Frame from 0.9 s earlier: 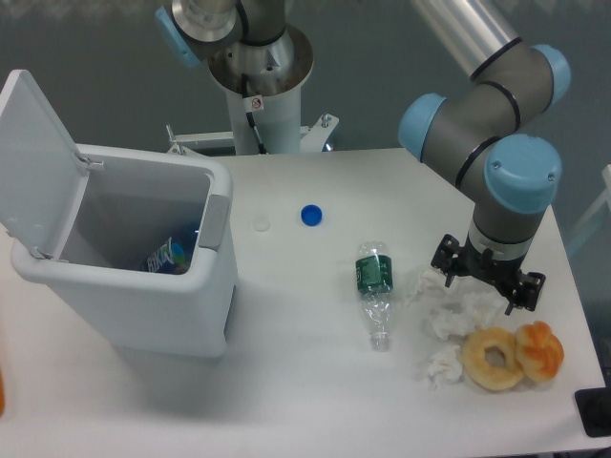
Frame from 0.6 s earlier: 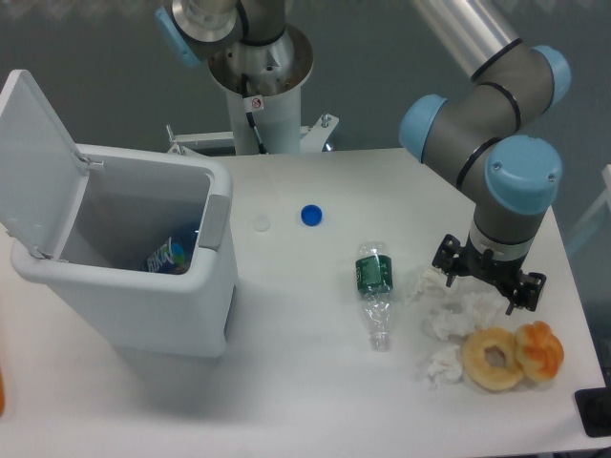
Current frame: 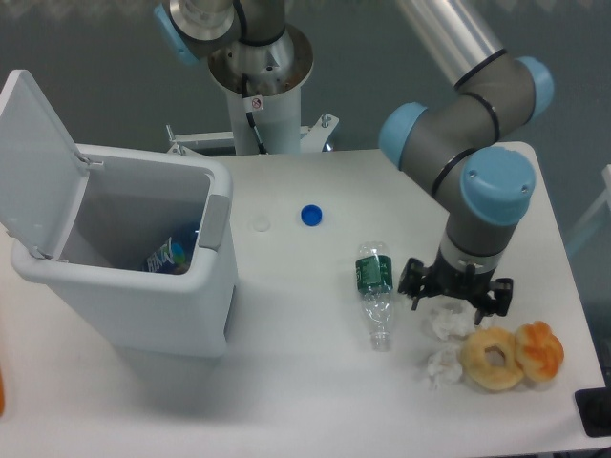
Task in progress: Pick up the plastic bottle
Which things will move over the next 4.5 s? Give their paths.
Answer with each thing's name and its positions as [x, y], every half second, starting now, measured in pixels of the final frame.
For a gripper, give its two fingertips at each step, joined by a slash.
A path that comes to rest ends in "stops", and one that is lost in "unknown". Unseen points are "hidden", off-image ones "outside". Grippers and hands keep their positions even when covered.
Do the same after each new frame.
clear plastic bottle with green label: [375, 292] [375, 292] [375, 292] [375, 292] [374, 292] [373, 292] [395, 294] [425, 298] [478, 284] [532, 265]
gripper: [476, 319]/[419, 303] [432, 327]/[378, 319] [418, 339]/[367, 333] [416, 343]/[366, 338] [404, 345]/[368, 341] [399, 343]/[368, 340] [394, 342]/[385, 341] [423, 350]/[416, 349] [477, 344]/[473, 344] [517, 309]/[517, 309]

